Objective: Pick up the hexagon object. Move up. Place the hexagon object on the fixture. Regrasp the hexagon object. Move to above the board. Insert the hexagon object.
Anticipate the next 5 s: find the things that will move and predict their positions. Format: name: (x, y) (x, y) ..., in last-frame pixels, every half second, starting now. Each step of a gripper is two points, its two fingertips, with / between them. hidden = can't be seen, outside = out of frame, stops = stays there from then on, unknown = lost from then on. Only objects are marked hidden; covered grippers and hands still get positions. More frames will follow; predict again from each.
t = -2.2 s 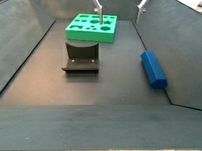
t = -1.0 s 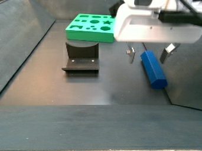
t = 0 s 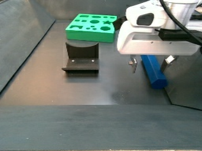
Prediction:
blue hexagonal peg: (154, 69) (153, 69) (152, 69) (143, 68) (142, 67) (142, 68) (142, 68) (143, 68) (145, 62) (147, 55) (151, 41)
gripper: (134, 71)/(160, 71) (142, 75)/(167, 76) (136, 74)/(161, 74) (122, 80)/(146, 81) (122, 79)/(147, 82) (125, 78)/(150, 84) (133, 80)/(144, 83) (134, 80)/(145, 83) (135, 76)/(146, 79) (137, 67)/(149, 70) (139, 55)/(153, 57)

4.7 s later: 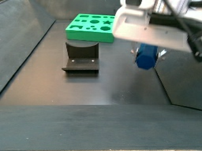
blue hexagonal peg: (148, 50) (153, 35) (159, 17) (139, 8) (123, 3) (111, 4) (100, 7) (88, 11) (82, 20) hidden hidden
gripper: (137, 63)/(150, 66) (141, 49)/(155, 52) (146, 32)/(162, 35) (127, 17)/(140, 19) (114, 10)/(126, 12) (102, 8)/(114, 9) (91, 18)/(104, 19) (81, 20)/(94, 19) (74, 22)/(87, 22) (77, 44)/(88, 43) (77, 60)/(87, 60)

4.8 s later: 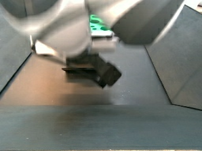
gripper: (77, 54)/(87, 54) (76, 62)/(86, 61) (69, 57)/(92, 56) (66, 40)/(91, 39) (63, 23)/(89, 22) outside outside outside outside outside outside

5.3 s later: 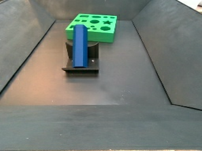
blue hexagonal peg: (80, 46) (80, 46) (80, 46) (82, 46) (86, 28) (87, 11) (95, 2) hidden hidden hidden hidden
gripper: outside (69, 16)/(94, 14) (71, 32)/(94, 31) (78, 39)/(88, 39) (81, 21)/(91, 21) (83, 3)/(94, 3) outside outside outside outside outside

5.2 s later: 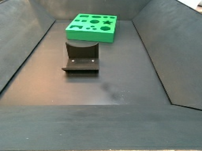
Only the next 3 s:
blue hexagonal peg: hidden (105, 1) (104, 4) (103, 7) (105, 12) (106, 15) (104, 20)
gripper: outside outside outside outside outside (105, 4)/(111, 5) (103, 10)/(109, 11)

